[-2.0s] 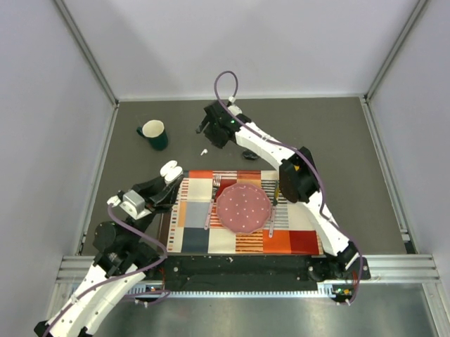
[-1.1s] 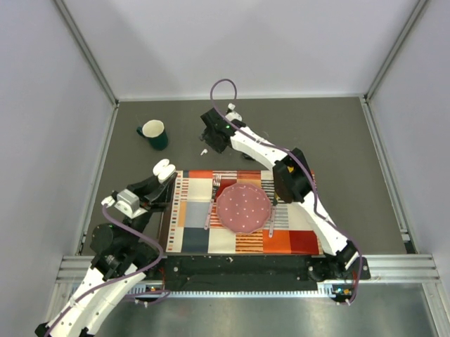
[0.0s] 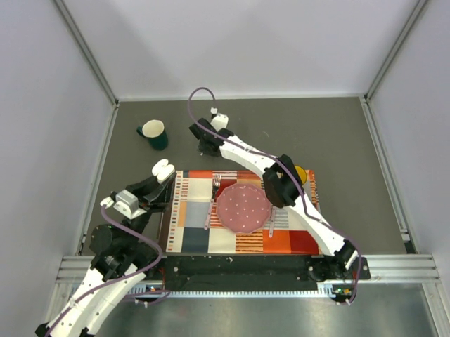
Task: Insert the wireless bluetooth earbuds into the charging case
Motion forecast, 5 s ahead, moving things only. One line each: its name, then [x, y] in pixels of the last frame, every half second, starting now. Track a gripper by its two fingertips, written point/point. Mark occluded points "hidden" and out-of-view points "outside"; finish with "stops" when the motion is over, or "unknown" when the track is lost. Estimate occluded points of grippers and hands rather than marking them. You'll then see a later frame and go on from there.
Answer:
white earbud: [204, 152] [204, 152] hidden hidden hidden hidden [209, 156] hidden hidden hidden [213, 154]
robot's right gripper: [204, 149]/[211, 151] [205, 151]/[210, 152] [204, 151]/[210, 152] [206, 153]/[210, 153] [207, 153]/[210, 153] [208, 152]/[217, 148] [205, 154]/[218, 154] [210, 158]/[224, 157] [209, 155]/[223, 155] [214, 155]/[223, 155] [211, 152]/[221, 151]

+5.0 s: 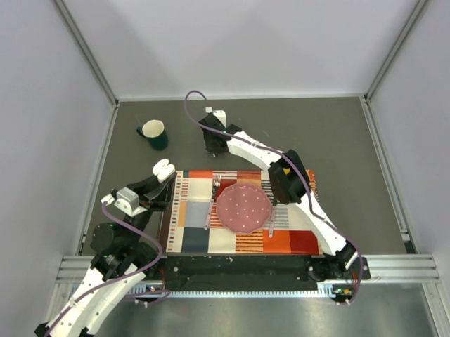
white earbud: [213, 154] [213, 154] [214, 154] [214, 155] [215, 155] [216, 155] [216, 155] hidden hidden [229, 154] [229, 154]
white charging case: [164, 170] [164, 170] [164, 169] [165, 169] [165, 169] [165, 168] [166, 168] [174, 164] [174, 163] stops
robot's left gripper: [168, 168]/[175, 172] [169, 168]/[175, 171] [169, 168]/[176, 171] [169, 167]/[175, 171] [169, 167]/[176, 170] [169, 167]/[176, 170] [170, 167]/[176, 170] [179, 163]/[185, 167] [184, 162]/[189, 166] [178, 161]/[184, 165] [177, 160]/[183, 164]
robot's right gripper: [211, 151]/[221, 150] [212, 150]/[219, 150] [212, 151]/[219, 151] [213, 151]/[218, 151] [213, 152]/[219, 152] [215, 152]/[218, 152] [218, 153]/[220, 153] [225, 121]/[228, 121] [229, 110]/[231, 110] [231, 153]/[233, 153] [228, 152]/[231, 152]

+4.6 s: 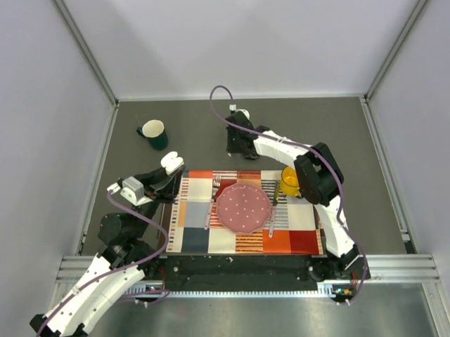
white earbud: [229, 154] [229, 154] [230, 154] [231, 154] [231, 154] [231, 154] [232, 142] [231, 128] [223, 139] [209, 149] hidden
white charging case: [172, 162] [171, 162] [169, 162] [167, 163] [167, 164] [167, 164] [170, 163] [189, 156] [197, 153] stops
robot's left gripper: [177, 161]/[183, 164] [176, 160]/[182, 164] [174, 161]/[180, 164] [173, 161]/[179, 165] [173, 162]/[179, 165] [173, 162]/[179, 165] [176, 161]/[182, 164] [195, 155]/[200, 159] [202, 152]/[208, 157] stops
robot's right gripper: [229, 150]/[231, 150] [229, 152]/[231, 152] [229, 152]/[231, 151] [228, 152]/[233, 151] [228, 153]/[232, 151] [228, 152]/[231, 151] [230, 133]/[233, 133] [240, 109]/[241, 109] [225, 134]/[225, 133] [208, 149]/[209, 147] [201, 150]/[202, 149]

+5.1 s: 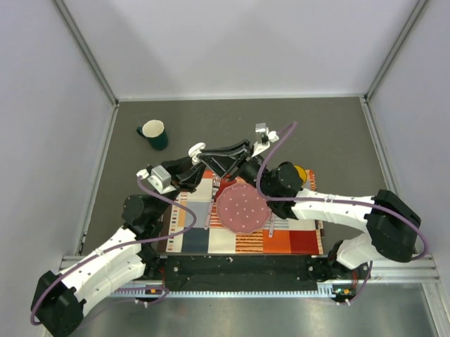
robot's right gripper: [199, 153]/[200, 151] [197, 151]/[199, 149] [195, 152]/[197, 150] [195, 152]/[197, 150] [195, 152]/[196, 150] [194, 152]/[196, 149] [193, 154]/[197, 148] [194, 150]/[199, 144] [194, 147]/[195, 147] [195, 149]/[196, 147] [202, 144]/[212, 133]

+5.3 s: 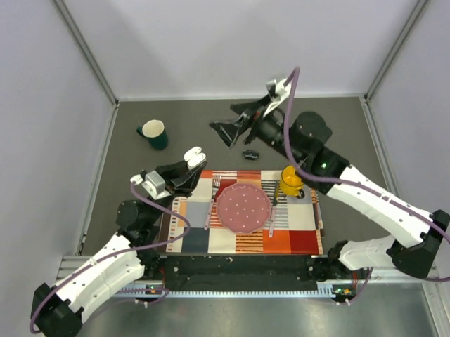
white charging case: [195, 157] [204, 163] [214, 165] [219, 161] [220, 153] [222, 145] [229, 143] [231, 152] stops
robot's left gripper: [200, 156]/[205, 161] [209, 162]/[214, 168] [218, 165]/[222, 171] [224, 164]/[228, 170] [223, 161]/[226, 167] [215, 148]/[218, 149] [231, 146]/[234, 145] [234, 155]/[237, 153] [234, 153]/[236, 150] [233, 156]/[237, 152] [226, 157]/[233, 152]
robot's right gripper: [210, 122]/[230, 106] [222, 116]/[244, 115] [223, 112]/[243, 110] [209, 149]/[230, 144] [231, 151]/[255, 149] [257, 143]/[283, 146] [273, 141]/[299, 145] [274, 141]/[301, 145] [271, 143]/[297, 146] stops

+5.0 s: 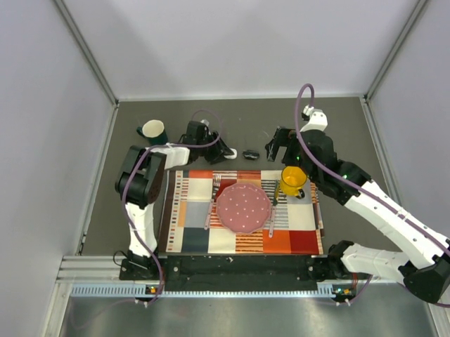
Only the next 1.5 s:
robot's left gripper: [226, 157]/[232, 152] [213, 157]/[222, 153] [175, 152]/[197, 147] [163, 155]/[187, 156]
robot's right gripper: [268, 145]/[294, 147] [267, 146]/[293, 148] [292, 129]/[318, 134] [320, 141]/[343, 152]

